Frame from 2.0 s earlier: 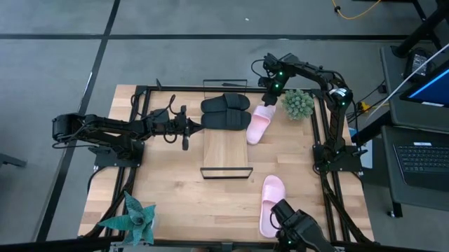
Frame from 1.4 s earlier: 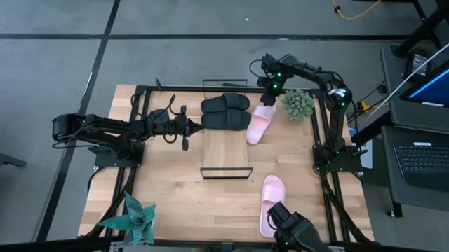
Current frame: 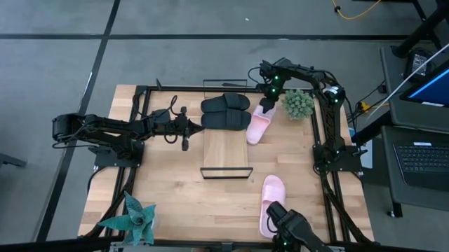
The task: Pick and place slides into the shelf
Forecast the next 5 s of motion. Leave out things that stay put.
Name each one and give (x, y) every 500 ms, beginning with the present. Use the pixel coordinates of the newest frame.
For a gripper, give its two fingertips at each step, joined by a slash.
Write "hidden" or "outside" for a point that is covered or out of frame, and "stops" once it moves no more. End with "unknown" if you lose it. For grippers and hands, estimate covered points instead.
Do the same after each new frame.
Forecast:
pink slide sandal: (260, 123) (261, 125) (261, 127) (263, 127) (264, 125) (265, 123) (263, 119) (262, 115) (266, 117) (271, 122) (273, 121)
robot's right gripper: (263, 114)/(266, 111) (265, 115)/(267, 113) (268, 116)/(268, 116) (273, 114)/(273, 114) (274, 113)/(274, 113) (270, 109)/(270, 109) (268, 105)/(268, 105) (267, 102)/(267, 102) (268, 100)/(268, 100) (276, 108)/(276, 108) (281, 115)/(281, 115)

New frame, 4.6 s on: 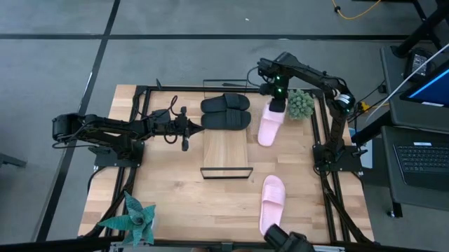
pink slide sandal: (272, 122) (273, 121) (272, 115) (270, 108) (255, 106) (242, 122) (237, 129) (234, 132) (232, 140) (229, 144) (228, 144)
robot's right gripper: (278, 110)/(278, 110) (281, 115)/(281, 115) (282, 113)/(282, 113) (281, 106)/(281, 106) (270, 107)/(270, 107) (255, 123)/(255, 123) (251, 131)/(251, 131) (248, 134)/(248, 134) (248, 140)/(248, 140) (242, 148)/(242, 148) (239, 147)/(239, 147)

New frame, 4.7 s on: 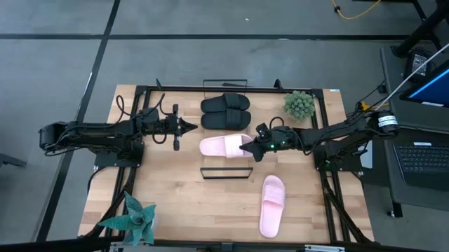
robot's right gripper: (240, 148)/(240, 148) (240, 147)/(240, 147) (244, 145)/(244, 145) (245, 142)/(245, 142) (245, 141)/(245, 141) (240, 141)/(240, 141) stops

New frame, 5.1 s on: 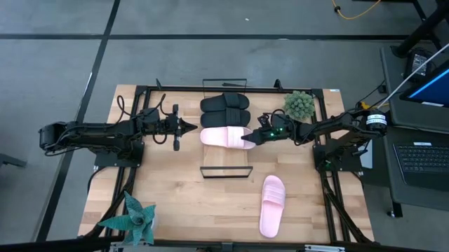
robot's right gripper: (241, 138)/(241, 138) (241, 139)/(241, 139) (241, 138)/(241, 138) (241, 137)/(242, 136) (241, 136)/(242, 135) (241, 136)/(242, 135) (241, 138)/(243, 137) (244, 138)/(245, 137) (249, 132)/(250, 129) (258, 128)/(258, 123) (261, 130)/(261, 128)

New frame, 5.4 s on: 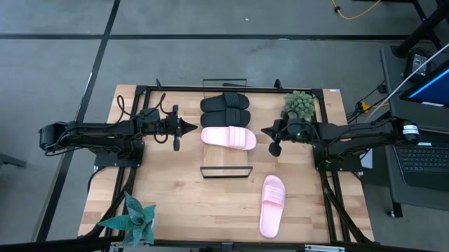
robot's left gripper: (198, 127)/(198, 127) (195, 127)/(195, 127) (195, 128)/(195, 128) (195, 128)/(195, 128) (195, 128)/(195, 128) (195, 127)/(195, 127) (197, 134)/(197, 134) (209, 138)/(209, 138) (220, 129)/(220, 129) (222, 126)/(222, 126) (223, 125)/(223, 125)
robot's right gripper: (261, 131)/(261, 131) (259, 147)/(259, 147) (253, 147)/(253, 147) (251, 142)/(251, 142) (247, 146)/(247, 146) (248, 149)/(248, 149) (249, 148)/(249, 148) (253, 128)/(253, 127) stops

